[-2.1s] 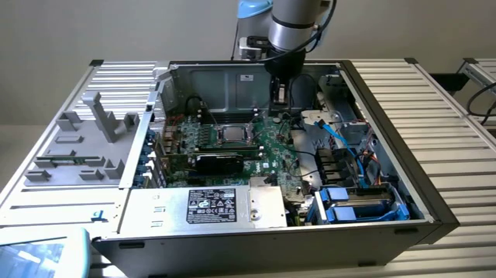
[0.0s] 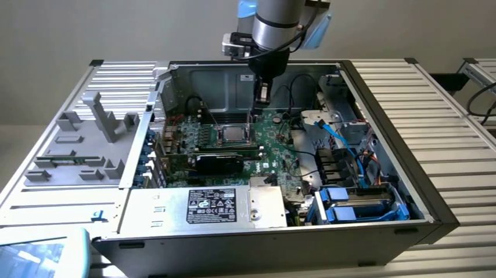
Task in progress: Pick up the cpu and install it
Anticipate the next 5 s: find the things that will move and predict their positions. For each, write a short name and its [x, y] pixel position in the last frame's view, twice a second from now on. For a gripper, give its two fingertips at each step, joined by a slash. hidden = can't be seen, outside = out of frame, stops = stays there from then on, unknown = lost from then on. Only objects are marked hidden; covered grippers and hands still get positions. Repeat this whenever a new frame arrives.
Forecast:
metal socket locking lever: [249, 126] [245, 129] [236, 137] stops
gripper: [256, 112]/[256, 113] [252, 112]/[252, 113] [249, 113]/[249, 114] [246, 114]/[246, 114] [241, 115]/[241, 115] [236, 116]/[236, 117] [231, 119]/[231, 120] [227, 122]/[227, 122] [226, 124]/[225, 124] [225, 126]/[224, 126] [224, 129]/[224, 129]

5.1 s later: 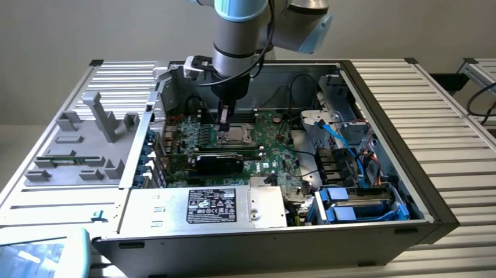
gripper: [224, 129]/[224, 130] [223, 130]/[223, 131] [221, 131]/[221, 132] [221, 132]/[221, 133] [220, 133]/[220, 133] [220, 133]/[220, 134] [218, 132]/[218, 133] [218, 127]/[218, 127] [217, 121]/[217, 121] [216, 115]/[216, 116] [216, 111]/[216, 111]

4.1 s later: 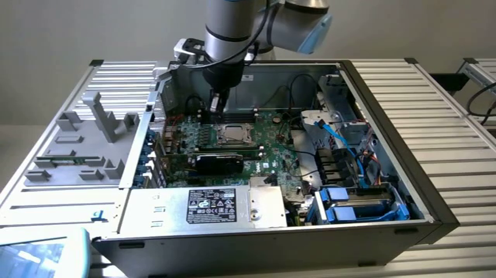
gripper: [217, 120]/[217, 120] [216, 114]/[216, 115] [216, 110]/[216, 111] [216, 110]/[216, 111] [216, 110]/[216, 111] [216, 110]/[216, 111] [216, 110]/[215, 111] [213, 111]/[213, 111] [204, 111]/[204, 111] [201, 110]/[201, 110] [201, 108]/[200, 108]

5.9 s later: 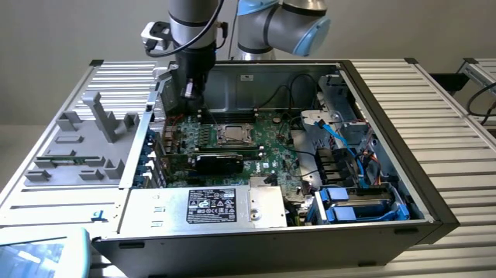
metal socket locking lever: [210, 114] [210, 114] [210, 114] [210, 114] [210, 114] [210, 114] [212, 114] [215, 113] [221, 115] [226, 117] [226, 117]
gripper: [198, 102]/[198, 103] [198, 101]/[198, 102] [198, 102]/[198, 103] [198, 102]/[198, 103] [198, 103]/[198, 103] [199, 103]/[198, 104] [200, 103]/[200, 104] [207, 103]/[206, 103] [215, 102]/[215, 102] [221, 101]/[221, 101] [221, 101]/[221, 101]

